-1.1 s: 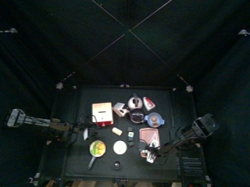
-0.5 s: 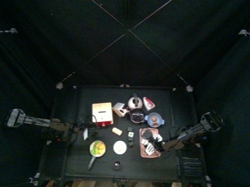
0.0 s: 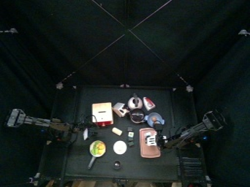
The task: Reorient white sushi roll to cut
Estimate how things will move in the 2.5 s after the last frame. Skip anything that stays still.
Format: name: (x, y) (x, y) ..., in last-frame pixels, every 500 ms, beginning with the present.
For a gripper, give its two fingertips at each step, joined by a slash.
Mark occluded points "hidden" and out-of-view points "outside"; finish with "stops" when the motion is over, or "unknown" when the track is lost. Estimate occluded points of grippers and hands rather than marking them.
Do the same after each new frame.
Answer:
robot's right gripper: (145, 139)/(151, 139) (143, 141)/(149, 142) (142, 142)/(149, 142) (140, 143)/(147, 144) (141, 141)/(149, 142) (140, 139)/(147, 139)

